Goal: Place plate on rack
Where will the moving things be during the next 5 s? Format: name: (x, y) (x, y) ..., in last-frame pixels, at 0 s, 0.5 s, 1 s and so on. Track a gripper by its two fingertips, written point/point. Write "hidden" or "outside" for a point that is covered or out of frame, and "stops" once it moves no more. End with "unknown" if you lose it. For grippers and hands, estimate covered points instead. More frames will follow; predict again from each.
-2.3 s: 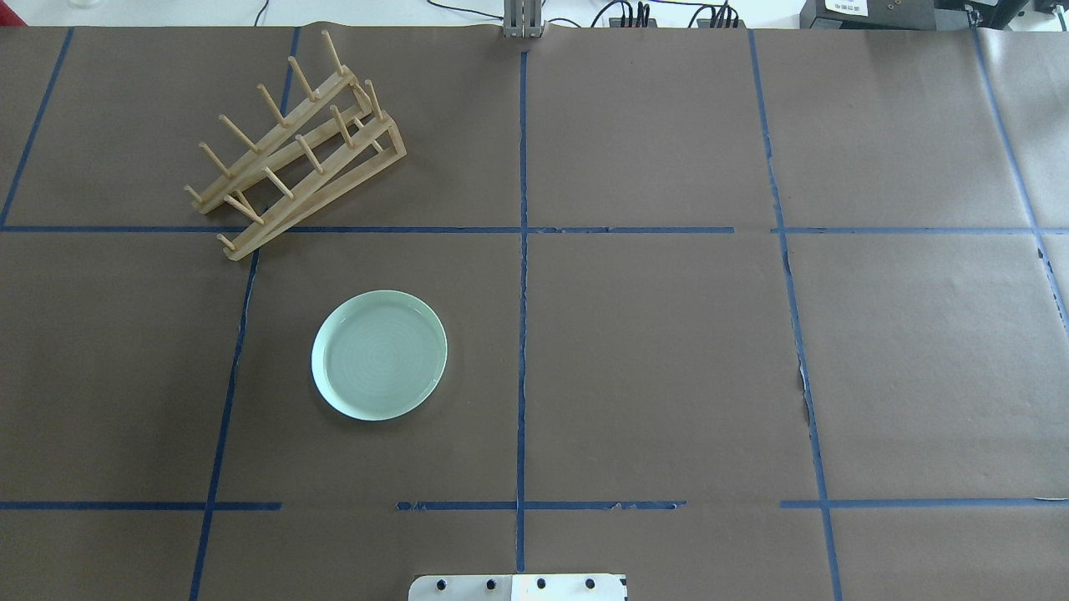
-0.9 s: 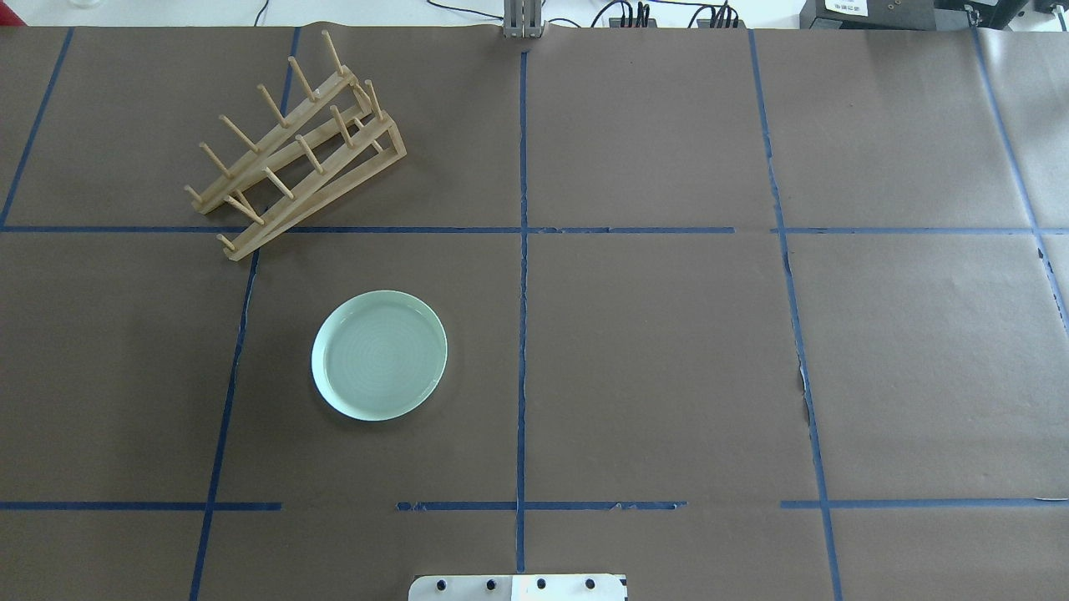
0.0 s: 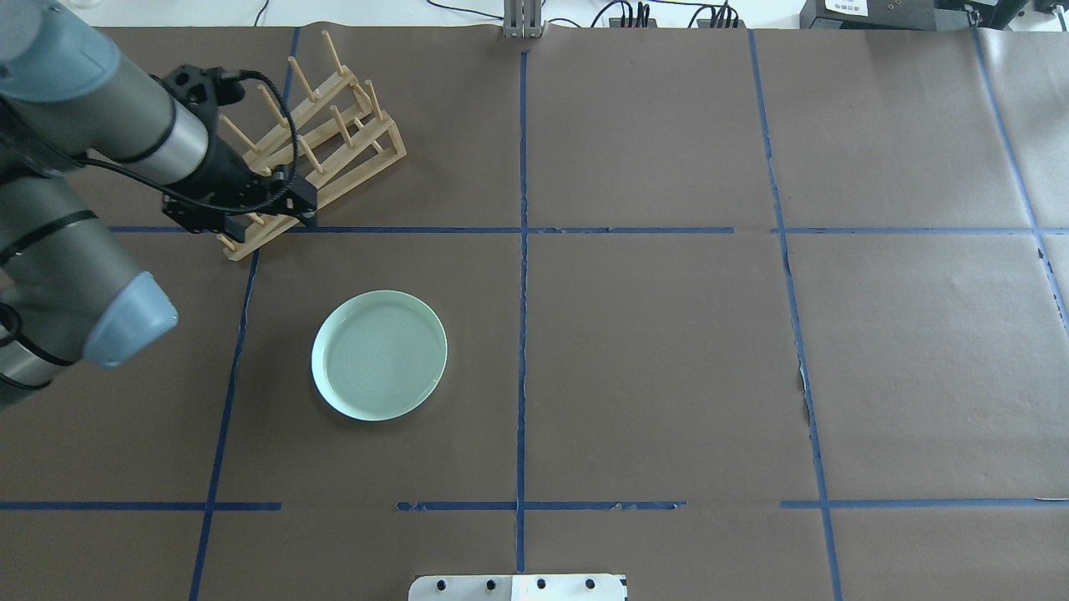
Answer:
pale green plate: (379, 354) (379, 354) (379, 354) (379, 354) (384, 350) (393, 343) (430, 279) (449, 162) (407, 85) (361, 13) (307, 8)
robot's left gripper: (244, 234)/(310, 223) (368, 293)/(431, 273) (407, 319)/(466, 300) (420, 332)/(456, 321) (436, 334)/(443, 332) (449, 330)/(451, 329) (483, 240)/(485, 240) (483, 98)/(485, 96) outside outside outside

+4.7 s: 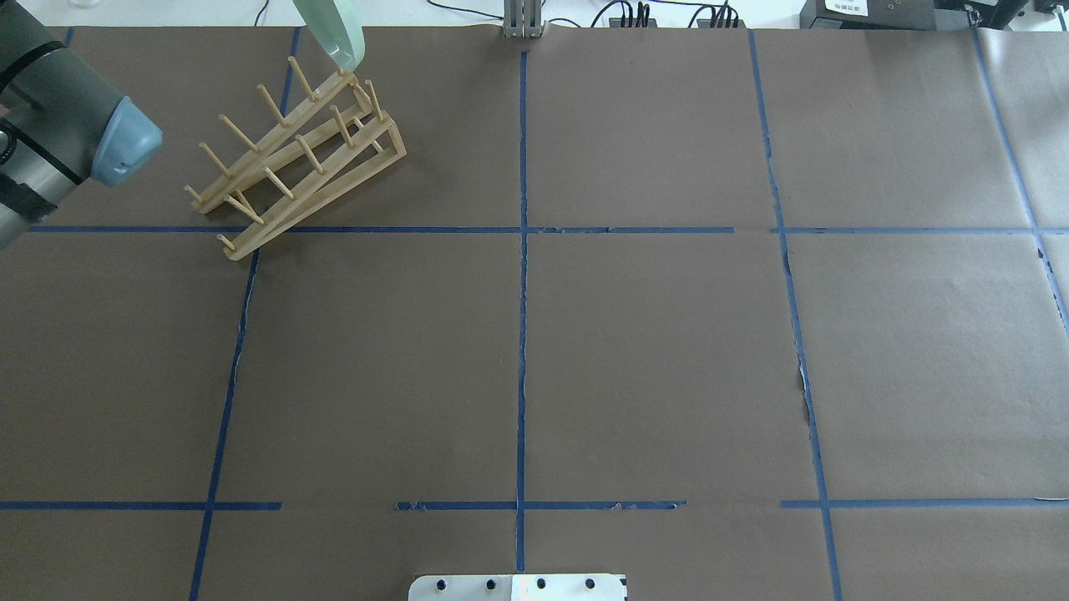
pale green plate: (322, 3) (298, 11) (297, 17) (304, 17) (318, 32) (328, 56) (330, 61) (333, 67) stops
robot's left gripper: outside outside outside outside outside (319, 3)/(319, 1) (328, 22)/(328, 20) (323, 32)/(328, 8) (290, 77)/(320, 25) (180, 121)/(237, 100) outside/(33, 130)

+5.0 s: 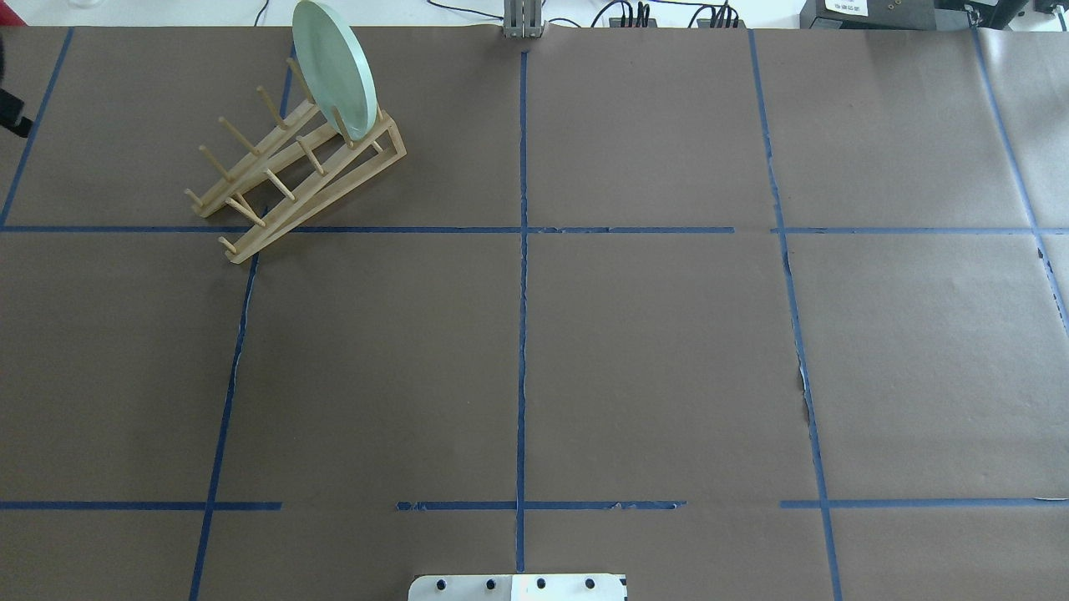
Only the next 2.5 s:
robot's left gripper: outside/(33, 130) outside outside outside stops

